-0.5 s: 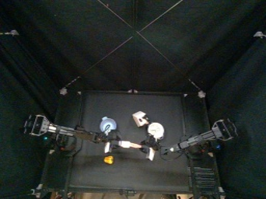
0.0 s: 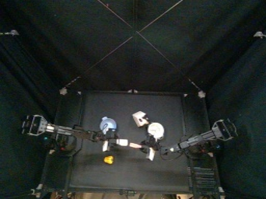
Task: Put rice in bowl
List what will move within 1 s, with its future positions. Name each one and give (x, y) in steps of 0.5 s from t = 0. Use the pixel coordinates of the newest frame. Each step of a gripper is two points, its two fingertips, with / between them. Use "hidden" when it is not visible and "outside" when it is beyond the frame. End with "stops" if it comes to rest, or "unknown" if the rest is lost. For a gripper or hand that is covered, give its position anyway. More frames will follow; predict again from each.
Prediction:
small white cup: (123, 143) (110, 129) (109, 125)
left gripper: (121, 139)/(120, 146) (108, 125)/(107, 133) (106, 123)/(107, 130)

